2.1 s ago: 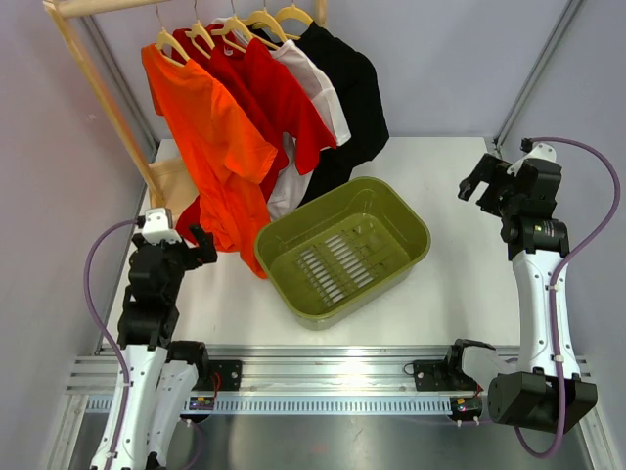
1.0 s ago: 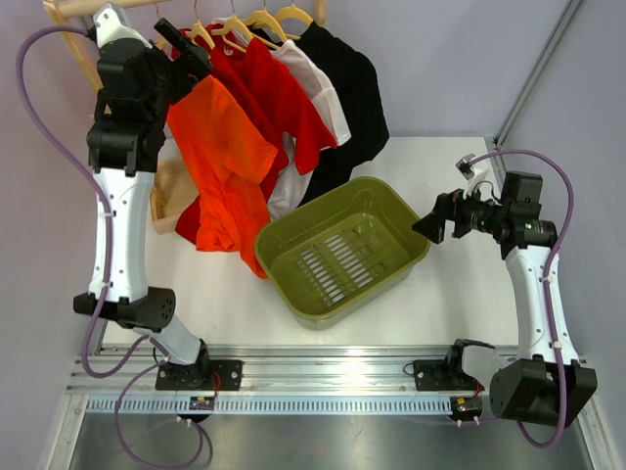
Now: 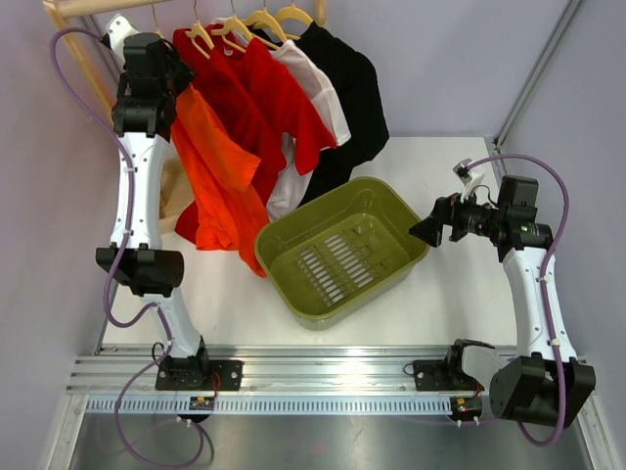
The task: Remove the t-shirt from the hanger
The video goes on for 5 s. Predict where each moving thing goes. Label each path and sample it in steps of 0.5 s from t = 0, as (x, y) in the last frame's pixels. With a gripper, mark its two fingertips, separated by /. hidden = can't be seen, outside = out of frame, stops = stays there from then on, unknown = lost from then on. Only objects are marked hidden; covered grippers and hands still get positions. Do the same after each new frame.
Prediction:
orange t-shirt: (215, 166) (211, 166) (206, 163) (198, 151) (195, 178) (212, 231) (230, 236) (233, 249) (231, 256) (236, 252) (238, 249)
yellow hanger: (166, 61) (164, 57) (160, 54) (153, 54) (168, 112) (209, 181) (241, 194) (248, 203) (250, 209) (242, 207) (237, 205)
robot's left gripper: (170, 78)/(181, 66) (167, 69)/(168, 67) (160, 65)/(161, 64) (158, 69)/(159, 68) (160, 140)/(162, 139) (196, 207)/(198, 207) (225, 219)/(227, 220) (229, 225)/(230, 226) (232, 232)/(234, 232) (224, 230)/(226, 230) (221, 230)/(223, 230)
robot's right gripper: (410, 230)/(431, 218) (410, 230)/(431, 218) (410, 231)/(431, 219) (409, 236)/(428, 220) (404, 254)/(414, 232) (375, 240)/(368, 202) (332, 224)/(323, 188) (282, 210)/(286, 173) (279, 210)/(277, 178) (269, 191)/(282, 170) (259, 190)/(274, 172)

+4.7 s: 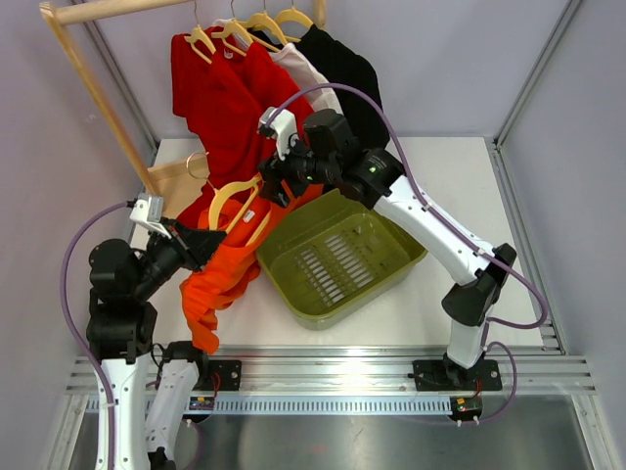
yellow hanger: (238, 206) (236, 204) (236, 204) (239, 204) (241, 204) (243, 203) (243, 201) (252, 203) (257, 203) stops
robot's left gripper: (223, 230)/(224, 230) (221, 229)/(222, 230) (219, 235)/(221, 235) (226, 240)/(227, 241) (220, 238)/(221, 239) (215, 237)/(217, 237) (208, 233)/(210, 234) (216, 230)/(217, 231) (224, 228)/(225, 229) (225, 226)/(226, 226) (225, 223)/(226, 223)
robot's right gripper: (261, 194)/(276, 174) (260, 187)/(274, 172) (272, 161)/(272, 161) (291, 141)/(291, 141) (297, 152)/(297, 152) (303, 154)/(303, 154) (304, 157)/(304, 157) (314, 167)/(314, 167) (320, 174)/(321, 173) (321, 177)/(326, 172) (327, 179)/(336, 169)

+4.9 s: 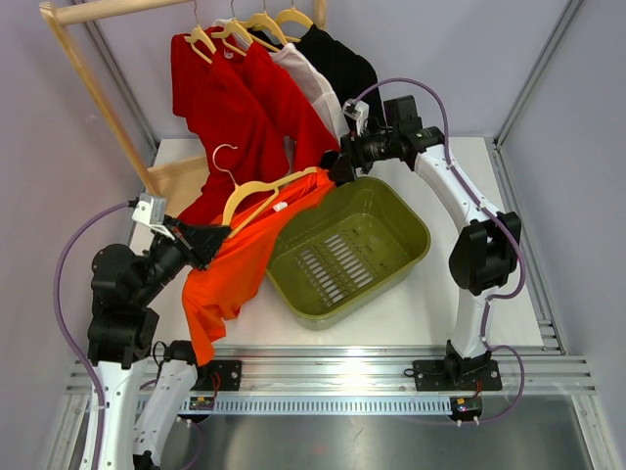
orange t-shirt: (244, 254) (248, 237) (220, 261) (214, 276) (215, 280) (214, 276) (219, 267) (229, 255) (236, 246) (235, 250) (230, 250)
yellow hanger: (260, 201) (257, 185) (227, 165) (240, 188) (267, 202) (274, 204) (281, 200) (289, 193) (294, 189) (286, 194) (292, 197)
robot's left gripper: (225, 223)/(227, 224) (218, 212)/(220, 212) (196, 197)/(198, 197) (206, 210)/(208, 211) (230, 219)/(231, 220) (236, 219)/(237, 220) (221, 214)/(229, 220) (182, 207)/(215, 215) (213, 228)/(239, 224) (238, 227)/(261, 221) (231, 219)/(231, 219)
robot's right gripper: (327, 179)/(336, 169) (322, 172)/(329, 171) (315, 180)/(321, 180) (329, 209)/(325, 184) (314, 208)/(301, 171) (292, 200)/(286, 179) (294, 196)/(294, 196) (332, 179)/(332, 179) (321, 182)/(321, 182) (309, 192)/(309, 192) (309, 196)/(309, 196)

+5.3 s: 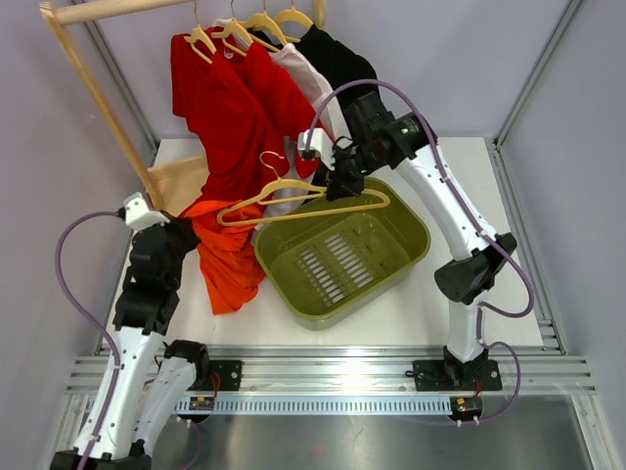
yellow hanger: (298, 201) (315, 180) (304, 195) (293, 219) (297, 234) (298, 239) (296, 239) (294, 240) (271, 231) (215, 200) (159, 169)
robot's left gripper: (188, 219)/(188, 219) (184, 227)/(187, 226) (199, 229)/(232, 234) (220, 220)/(248, 248) (227, 228)/(251, 259) (245, 248)/(251, 259) (248, 251)/(256, 267) (253, 260)/(254, 261) (254, 263)/(254, 263) (225, 256)/(225, 257) (133, 207)/(134, 207)
robot's right gripper: (328, 197)/(328, 197) (350, 181)/(350, 181) (345, 180)/(345, 180) (319, 209)/(319, 209) (329, 218)/(329, 218) (332, 225)/(332, 225) (327, 225)/(327, 225) (326, 224)/(326, 224) (330, 239)/(321, 212) (363, 188)/(377, 158) (364, 229)/(375, 202)

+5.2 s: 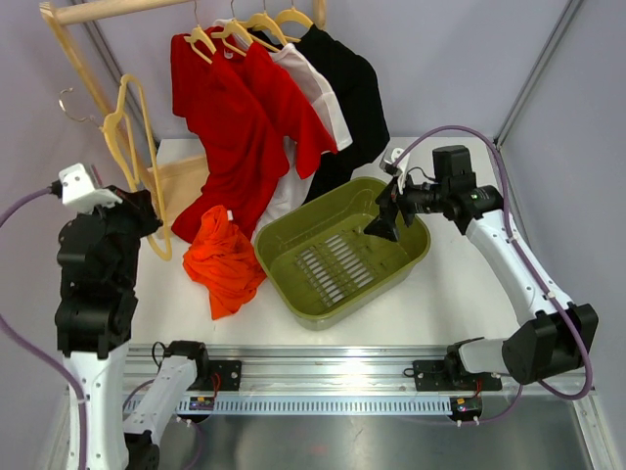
orange t-shirt: (225, 261) (225, 261) (225, 261) (225, 261) (225, 261) (225, 261) (228, 261) (231, 260) (225, 247) (228, 233) (234, 218)
yellow hanger: (132, 155) (135, 127) (120, 93) (114, 83) (113, 90) (110, 94) stops
robot's left gripper: (145, 190)/(145, 190) (146, 146)/(147, 146) (124, 107)/(125, 106) (129, 102)/(130, 102) (125, 119)/(152, 104) (127, 182)/(162, 163) (190, 270)/(211, 245) (223, 277)/(230, 269) (214, 236)/(214, 236) (218, 201)/(218, 202) (224, 166)/(224, 167)
robot's right gripper: (365, 230)/(375, 202) (365, 233)/(375, 205) (366, 234)/(375, 206) (371, 232)/(379, 206) (372, 234)/(380, 207) (377, 233)/(385, 205) (377, 232)/(386, 203) (378, 235)/(386, 207) (368, 245)/(366, 214) (289, 228)/(282, 194) (253, 234)/(241, 204)

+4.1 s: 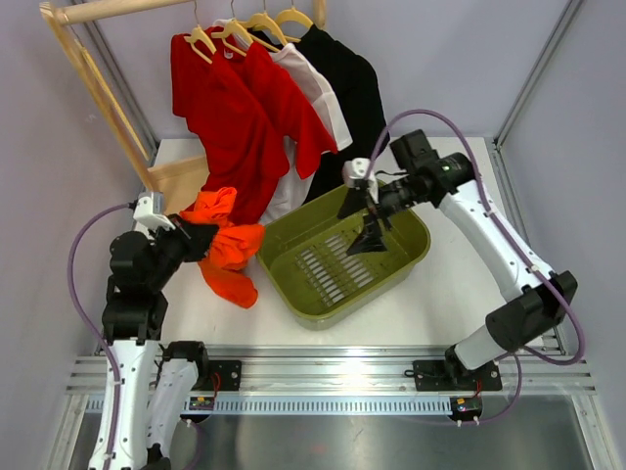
orange t-shirt: (223, 244) (229, 229) (235, 214) (283, 192) (361, 163) (360, 219) (358, 258) stops
robot's left gripper: (215, 225)/(215, 225) (215, 187)/(216, 187) (228, 167)/(229, 167) (219, 166)/(234, 182) (184, 190)/(219, 200) (185, 219)/(221, 224) (189, 222)/(224, 225) (208, 182)/(233, 170) (220, 109)/(246, 88) (219, 81)/(245, 62) (223, 85)/(233, 79)
robot's right gripper: (347, 251)/(339, 218) (277, 228)/(268, 195) (246, 234)/(236, 208) (255, 213)/(255, 213) (343, 147)/(343, 147) (345, 199)/(345, 199) (365, 247)/(373, 232) (364, 228)/(378, 203) (362, 246)/(376, 223) stops

